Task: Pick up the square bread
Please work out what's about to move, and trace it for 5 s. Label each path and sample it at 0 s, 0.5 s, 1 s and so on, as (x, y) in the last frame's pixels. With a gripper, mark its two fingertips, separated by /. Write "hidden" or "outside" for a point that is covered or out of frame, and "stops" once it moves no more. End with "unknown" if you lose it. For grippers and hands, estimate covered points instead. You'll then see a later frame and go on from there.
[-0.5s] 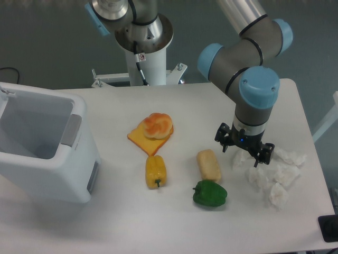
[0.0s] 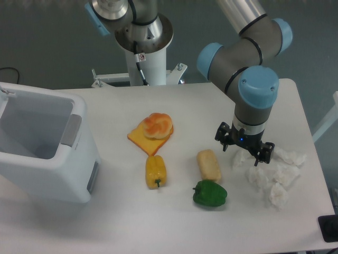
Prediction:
pale rectangular bread: (209, 166) (209, 166) (209, 166) (209, 166) (209, 166) (211, 168) (223, 177) (232, 184) (234, 188) (233, 186) (222, 183)
gripper: (256, 163)/(228, 149) (241, 164)/(213, 152) (228, 146)/(199, 142) (226, 151)/(198, 152) (223, 153)/(196, 157) (215, 157)/(204, 159) (221, 160)/(217, 161) (236, 174)/(231, 174) (238, 176)/(234, 175) (238, 174)/(235, 173) (228, 171)/(225, 170)

